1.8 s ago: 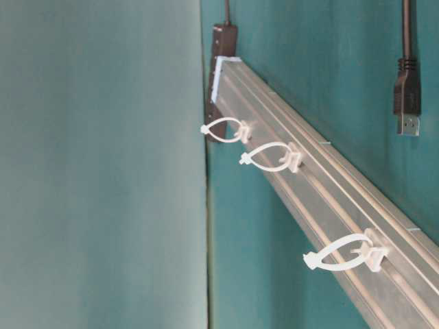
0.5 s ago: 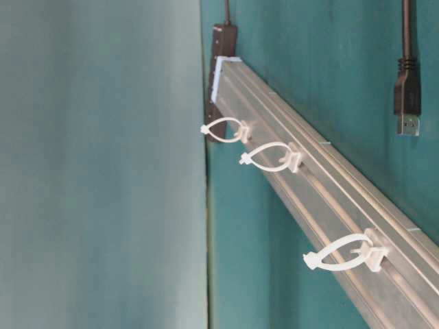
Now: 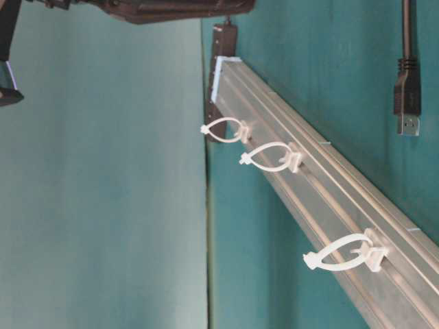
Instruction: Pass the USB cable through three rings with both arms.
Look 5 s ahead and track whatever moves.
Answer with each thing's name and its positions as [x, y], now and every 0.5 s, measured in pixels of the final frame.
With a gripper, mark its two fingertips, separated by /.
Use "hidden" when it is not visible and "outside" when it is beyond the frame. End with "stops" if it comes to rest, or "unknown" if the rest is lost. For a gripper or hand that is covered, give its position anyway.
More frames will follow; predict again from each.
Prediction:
black USB cable: [407, 81] [407, 81] [407, 81] [407, 81] [407, 81] [405, 80] [377, 75] [239, 63] [157, 56] [137, 50] [148, 60]
right gripper: [255, 1]/[247, 9] [347, 18]/[309, 34] [406, 28]/[353, 48] [414, 25]/[369, 44] [423, 23]/[385, 40] [422, 21]/[394, 35] [392, 18]/[375, 27] [244, 7]/[238, 16] [160, 12]/[156, 22] [139, 22]/[135, 30] [148, 42]/[145, 50]

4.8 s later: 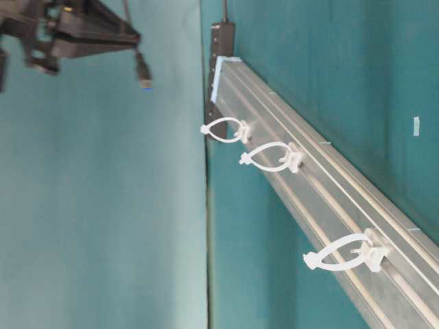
black USB cable: [139, 56] [162, 67] [184, 79] [199, 87] [207, 100] [212, 109] [216, 115] [220, 120] [222, 123] [225, 125] [226, 129]
right gripper: [140, 37]/[137, 45] [161, 51]/[159, 58] [183, 65]/[180, 72] [198, 74]/[195, 81] [205, 85]/[202, 92] [209, 94]/[206, 101] [214, 99]/[211, 106] [217, 103]/[214, 110] [218, 105]/[215, 112] [222, 108]/[219, 116] [223, 111]/[220, 117]
left gripper: outside outside outside [48, 299]/[57, 303] [86, 239]/[97, 247] [110, 208]/[118, 220] [123, 208]/[129, 221] [158, 189]/[162, 205] [205, 156]/[208, 176] [217, 148]/[220, 170] [223, 144]/[225, 166]

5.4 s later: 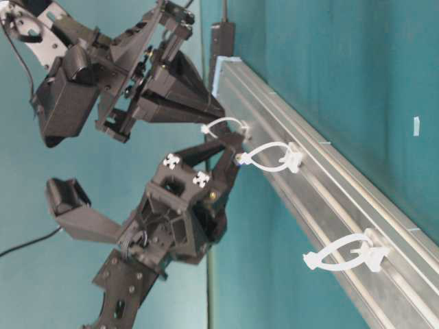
black USB cable: [226, 130] [227, 131] [227, 131] [225, 133] [228, 138] [229, 140] [230, 141] [230, 143] [230, 143] [232, 143] [236, 139]
right gripper: [224, 112]/[222, 120] [224, 112]/[222, 120] [225, 112]/[221, 119] [213, 105]/[185, 132] [216, 92]/[182, 125] [232, 117]/[199, 148] [238, 134]/[215, 157] [238, 141]/[229, 153] [238, 144]/[234, 151] [238, 141]/[234, 148] [241, 134]/[237, 141]
left gripper: [239, 136]/[241, 151] [248, 140]/[250, 147] [248, 139]/[250, 147] [249, 143]/[251, 151] [257, 164]/[260, 171] [258, 168]/[261, 175] [257, 167]/[260, 174] [256, 166]/[258, 174] [253, 165]/[255, 176] [243, 172]/[246, 187] [209, 222]/[215, 240]

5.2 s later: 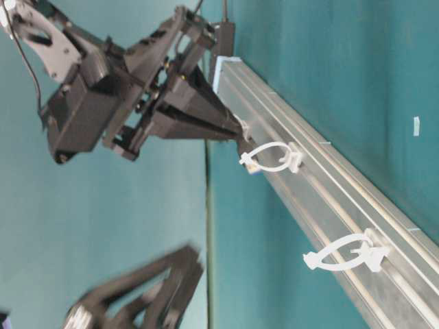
black USB cable: [238, 137] [243, 135] [248, 133] [253, 131] [254, 130] [256, 129] [257, 134] [259, 144] [262, 148] [263, 149] [265, 150]
right gripper: [242, 130]/[239, 138] [248, 128]/[244, 136] [253, 126]/[248, 134] [258, 124]/[253, 133] [259, 123]/[254, 132] [260, 122]/[255, 131] [262, 127]/[256, 137] [264, 137]/[258, 146] [267, 140]/[259, 149] stops
left gripper: [192, 248]/[200, 267] [187, 260]/[196, 277] [181, 273]/[191, 288] [177, 283]/[188, 297] [180, 284]/[190, 298] [182, 286]/[192, 300] [185, 283]/[196, 298] [190, 268]/[202, 285] [212, 226]/[221, 247] [250, 170]/[256, 200] [279, 151]/[283, 181]

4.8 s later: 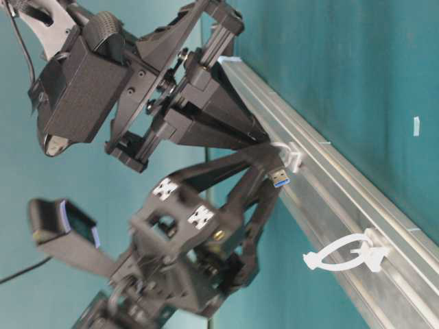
black USB cable: [265, 149] [266, 150] [266, 151] [266, 153] [264, 156] [268, 160] [265, 164] [264, 166] [266, 169] [267, 171] [272, 174]
right gripper: [269, 140]/[262, 149] [270, 140]/[263, 150] [271, 139]/[259, 153] [274, 131]/[236, 166] [263, 131]/[217, 169] [270, 130]/[221, 169] [290, 143]/[239, 184] [296, 154]/[252, 188] [292, 163]/[263, 185] [288, 172]/[273, 181] [290, 172]/[278, 178]
left gripper: [273, 147]/[279, 182] [288, 158]/[288, 179] [295, 166]/[294, 178] [296, 182]/[297, 192] [298, 194]/[300, 205] [307, 201]/[309, 212] [302, 202]/[305, 214] [300, 204]/[303, 217] [301, 207]/[304, 219] [302, 210]/[305, 222] [273, 205]/[288, 229]

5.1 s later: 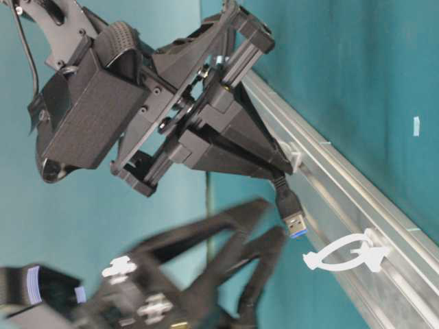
black USB cable: [273, 175] [282, 182] [291, 189] [307, 196] [320, 223] [328, 223] [328, 224] [329, 225] [329, 225] [330, 224] [328, 222]
right gripper: [292, 171]/[279, 178] [301, 180]/[288, 186] [311, 188]/[297, 195] [327, 197]/[314, 204] [337, 223]/[324, 232] [345, 223]/[331, 232] [345, 223]/[332, 232] [346, 223]/[332, 232] [346, 222]/[332, 232] [346, 221]/[331, 230] [345, 219]/[329, 227]
left gripper: [264, 203]/[283, 231] outside outside outside outside [323, 262]/[335, 282] [349, 261]/[357, 296] [377, 259]/[382, 294] [396, 257]/[400, 277] [395, 258]/[399, 273] [390, 256]/[395, 271]

